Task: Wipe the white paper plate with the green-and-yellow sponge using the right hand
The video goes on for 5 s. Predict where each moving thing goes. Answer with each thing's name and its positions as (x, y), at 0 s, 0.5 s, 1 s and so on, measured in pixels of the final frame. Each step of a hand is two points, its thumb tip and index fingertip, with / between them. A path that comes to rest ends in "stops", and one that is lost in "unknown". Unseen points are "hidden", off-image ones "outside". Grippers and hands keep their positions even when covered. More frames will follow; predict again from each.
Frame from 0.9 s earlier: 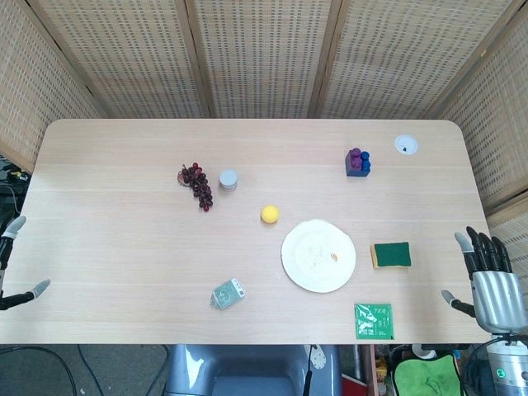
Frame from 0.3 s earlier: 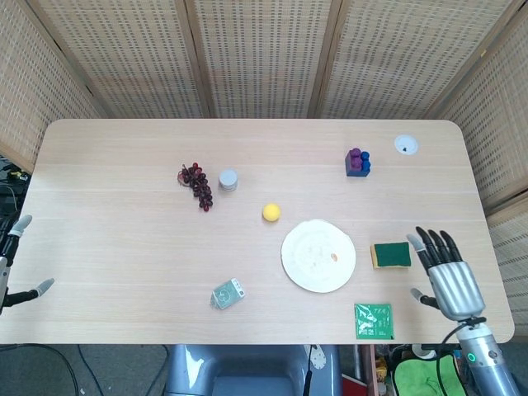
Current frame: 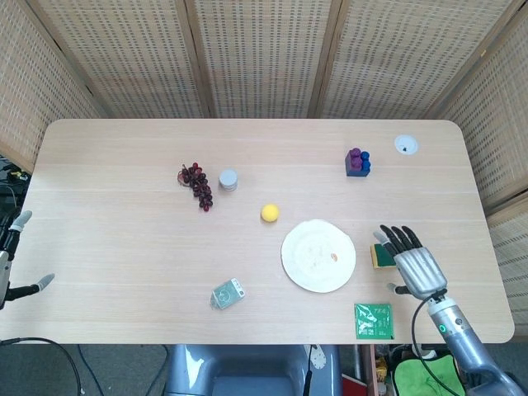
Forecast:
green-and-yellow sponge: (391, 255) (391, 255) (391, 255) (389, 253) (383, 247) (341, 256) (321, 254) (328, 256) (330, 259) (325, 256) (322, 254)
right robot hand: (389, 285)/(375, 233) (391, 277)/(375, 227) (389, 273)/(374, 232) (386, 269)/(374, 235) (379, 263)/(368, 233) (342, 273)/(327, 242) (322, 269)/(307, 240) (326, 269)/(314, 243) (327, 272)/(316, 246) (322, 269)/(310, 243) (318, 267)/(307, 241)

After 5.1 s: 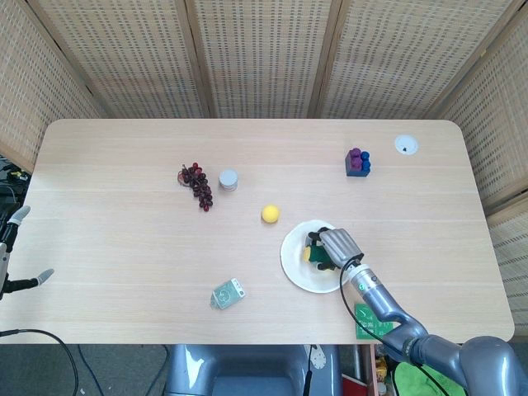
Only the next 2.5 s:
green-and-yellow sponge: (322, 254) (323, 256) (326, 257) (331, 243) (361, 231) (355, 232)
right robot hand: (318, 267)/(307, 242) (319, 268)/(309, 243) (322, 269)/(312, 245) (326, 257)/(317, 232) (357, 243)/(349, 214) (351, 247)/(345, 203)

